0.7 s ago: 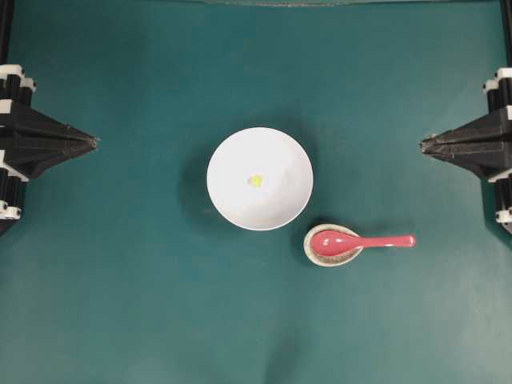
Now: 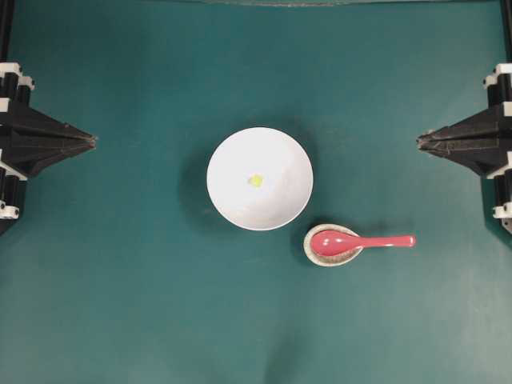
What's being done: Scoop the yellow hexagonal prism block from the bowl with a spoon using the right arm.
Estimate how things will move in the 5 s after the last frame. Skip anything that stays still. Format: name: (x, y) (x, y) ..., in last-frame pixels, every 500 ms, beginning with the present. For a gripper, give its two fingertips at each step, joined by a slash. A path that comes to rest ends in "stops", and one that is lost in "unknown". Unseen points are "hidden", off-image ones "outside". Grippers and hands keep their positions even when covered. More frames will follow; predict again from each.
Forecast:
red spoon: (358, 242) (358, 242) (358, 242) (358, 242) (358, 242) (358, 243) (357, 243) (357, 243) (356, 244) (354, 244) (346, 233)
right gripper: (418, 140)/(418, 146) (399, 161)/(398, 172) (379, 182)/(379, 198) (363, 205)/(363, 225) (360, 231)/(363, 250) (363, 235)/(364, 253) (365, 234)/(367, 251) (365, 234)/(366, 251) (364, 234)/(366, 251) (362, 236)/(364, 250) (357, 225)/(358, 238)

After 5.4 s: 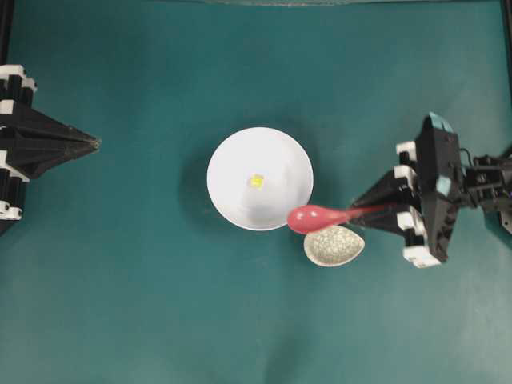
red spoon: (334, 216) (319, 173) (306, 169) (299, 172) (291, 177) (269, 176) (257, 170) (254, 154) (259, 134) (284, 125) (285, 127)
yellow hexagonal block: (256, 181) (256, 181) (256, 181) (256, 181) (251, 180) (233, 175) (224, 172) (225, 157) (232, 135) (263, 125) (264, 127)
right gripper: (350, 207)/(350, 221) (336, 162)/(334, 178) (317, 160)/(314, 171) (308, 164)/(306, 175) (299, 168)/(298, 180) (276, 168)/(274, 179) (264, 162)/(262, 173) (267, 145)/(265, 159) (280, 124)/(277, 140) (310, 118)/(307, 134) (310, 120)/(308, 136)

